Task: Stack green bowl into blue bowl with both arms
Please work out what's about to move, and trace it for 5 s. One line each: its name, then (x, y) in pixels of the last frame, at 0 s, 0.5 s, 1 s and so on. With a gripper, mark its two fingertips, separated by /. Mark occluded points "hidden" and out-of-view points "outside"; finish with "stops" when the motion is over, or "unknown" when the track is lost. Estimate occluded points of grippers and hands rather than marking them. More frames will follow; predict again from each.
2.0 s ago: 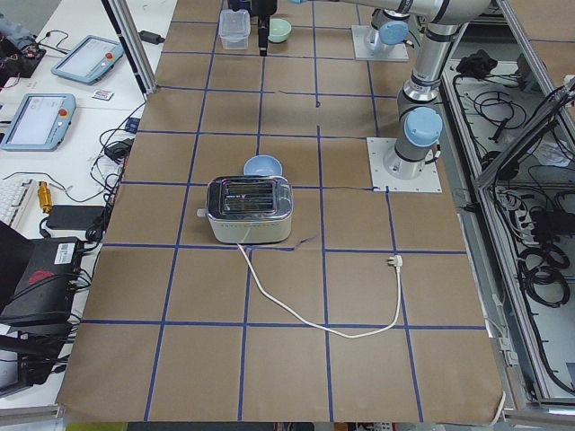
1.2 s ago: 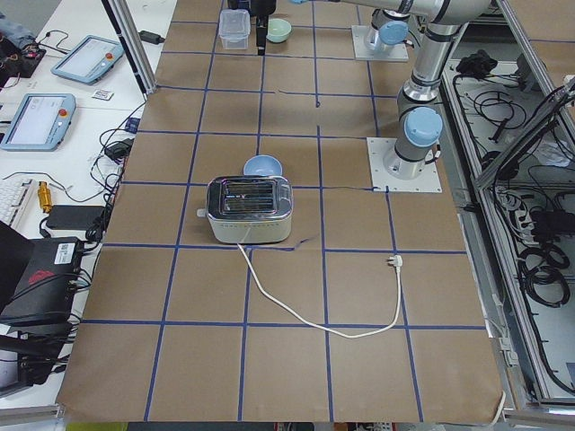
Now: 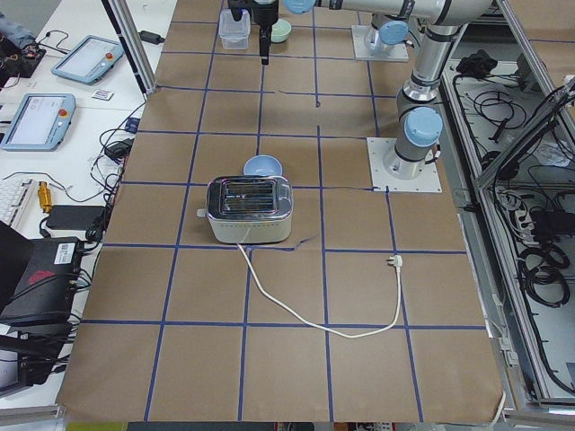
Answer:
blue bowl: (262, 169) (262, 169) (262, 169) (262, 169) (260, 165) (250, 147) (249, 129) (255, 110) (261, 91) (263, 83) (263, 82)
robot's left gripper: (267, 69)/(268, 52) (263, 115)/(267, 97) (263, 164)/(266, 145) (264, 172)/(267, 157) (265, 166)/(266, 163) (259, 150)/(259, 149) (247, 109)/(247, 108) (252, 82)/(252, 81) (265, 72)/(265, 71) (265, 78)/(266, 70) (255, 69)/(254, 53)
robot's right gripper: outside outside outside outside outside outside outside (270, 5)/outside (267, 23)/(270, 11) (268, 38)/(270, 26) (269, 41)/(270, 29)

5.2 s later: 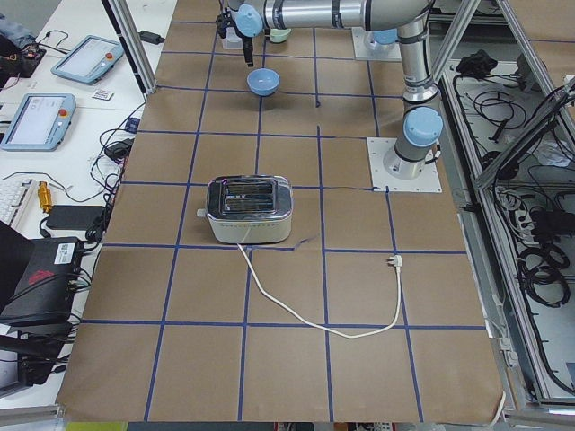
green bowl: (277, 31) (275, 29) (272, 25) (267, 23) (259, 25) (255, 31) (259, 45) (262, 59) (263, 66) (264, 72) (263, 79)
robot's left gripper: (251, 62)/(250, 45) (265, 41)/(264, 23) (269, 56)/(269, 40) (261, 63)/(260, 44) (266, 66)/(265, 47) stops
robot's right gripper: (269, 42)/(271, 30) (271, 42)/(272, 35) (271, 38)/(271, 37) (270, 31)/(270, 30) (261, 26)/(261, 25) (255, 45)/(255, 45) (260, 67)/(260, 66) (262, 73)/(262, 72) (264, 80)/(264, 79) (261, 83)/(261, 81) (252, 78)/(254, 66)

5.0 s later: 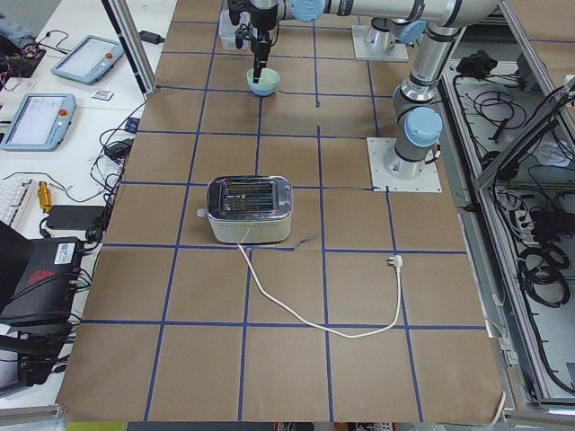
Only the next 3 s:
robot's right gripper: (251, 75)/(253, 63) (251, 41)/(256, 29) (266, 19)/(270, 7) (275, 6)/outside outside outside outside

